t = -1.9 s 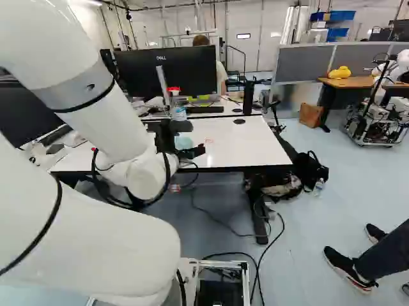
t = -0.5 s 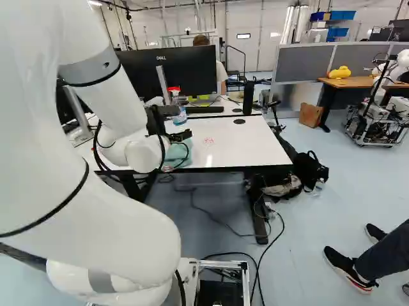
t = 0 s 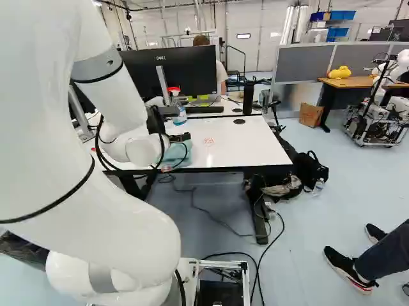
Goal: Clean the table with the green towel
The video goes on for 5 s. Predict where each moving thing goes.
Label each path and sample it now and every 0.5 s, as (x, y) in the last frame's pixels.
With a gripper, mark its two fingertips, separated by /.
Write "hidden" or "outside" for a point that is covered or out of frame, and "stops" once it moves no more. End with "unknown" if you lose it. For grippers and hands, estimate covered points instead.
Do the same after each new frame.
green towel: (176, 152) (176, 152) (176, 152) (176, 152) (176, 152) (176, 152) (176, 152) (176, 152) (178, 151) (181, 149) (190, 141)
robot's right gripper: (162, 138)/(188, 136) (164, 146)/(190, 145) (165, 150)/(191, 149) (174, 150)/(183, 150) (178, 150)/(179, 150) (170, 150)/(187, 149) (165, 152)/(191, 151) (172, 152)/(185, 151) (177, 151)/(180, 151) (183, 144)/(186, 144) (193, 136)/(195, 136)

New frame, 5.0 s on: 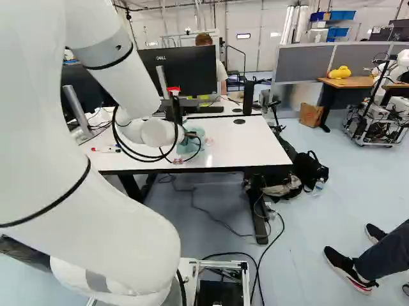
green towel: (190, 141) (201, 138) (211, 135) (212, 135) (212, 137) (212, 139) (212, 142) (212, 142) (212, 142) (209, 140) (206, 137)
robot's right gripper: (193, 136)/(195, 136) (203, 134)/(206, 134) (213, 131)/(215, 131) (214, 129)/(216, 130) (214, 131)/(216, 132) (214, 136)/(216, 136) (213, 140)/(216, 141) (213, 142)/(216, 142) (213, 144)/(216, 145) (211, 141)/(214, 141) (207, 137)/(209, 137)

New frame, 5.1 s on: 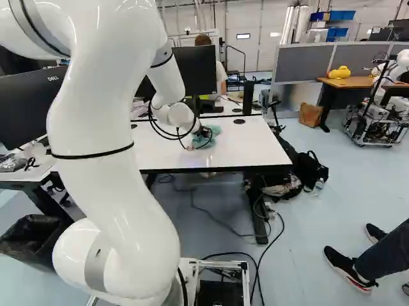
green towel: (206, 136) (199, 139) (199, 142) (205, 141) (211, 140) (217, 138) (213, 136) (209, 134) (205, 137) (201, 141) (205, 141)
robot's right gripper: (206, 137)/(208, 137) (199, 140)/(201, 140) (201, 144)/(203, 145) (210, 144)/(212, 145) (219, 143)/(221, 144) (221, 139)/(223, 139) (218, 134)/(220, 135) (210, 135)/(212, 135) (204, 138)/(206, 139) (203, 143)/(205, 143) (210, 143)/(212, 144)

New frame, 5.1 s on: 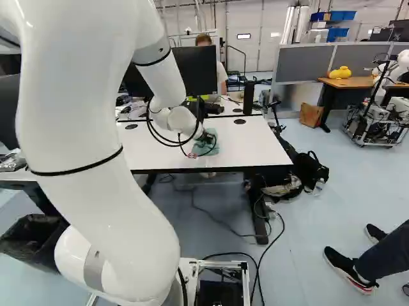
green towel: (206, 142) (203, 140) (194, 138) (184, 140) (176, 142) (174, 141) (173, 137) (171, 130) (168, 125) stops
robot's right gripper: (210, 143)/(212, 144) (206, 138)/(208, 139) (196, 135)/(199, 135) (187, 137)/(189, 137) (178, 139)/(181, 139) (177, 139)/(179, 139) (176, 134)/(178, 134) (173, 127)/(175, 127) (170, 124)/(172, 124) stops

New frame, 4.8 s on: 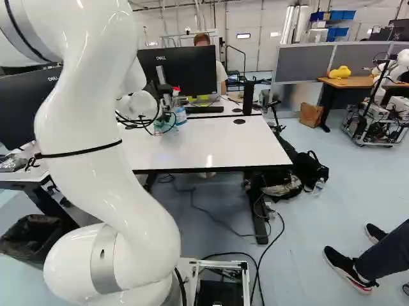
green towel: (166, 124) (167, 127) (168, 132) (168, 133) (169, 133) (172, 134) (178, 132) (181, 130) (176, 129) (170, 131) (166, 134)
robot's right gripper: (168, 121)/(170, 121) (169, 124)/(171, 124) (170, 130)/(172, 130) (170, 131)/(172, 131) (170, 133)/(172, 133) (175, 135)/(177, 135) (184, 133)/(186, 133) (186, 130)/(188, 130) (179, 129)/(181, 130) (171, 131)/(173, 131) (166, 135)/(168, 135)

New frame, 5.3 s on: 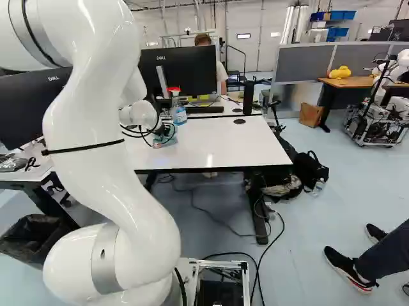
green towel: (166, 136) (171, 134) (176, 132) (175, 129) (171, 130) (167, 133) (167, 137) (167, 138) (163, 136) (158, 136) (151, 140)
robot's right gripper: (167, 136)/(169, 136) (175, 136)/(177, 136) (181, 132)/(183, 132) (180, 129)/(182, 129) (173, 130)/(175, 130) (168, 133)/(170, 133) (168, 137)/(170, 137) (173, 139)/(175, 139) (169, 136)/(172, 136) (160, 133)/(162, 133) (153, 137)/(156, 137)

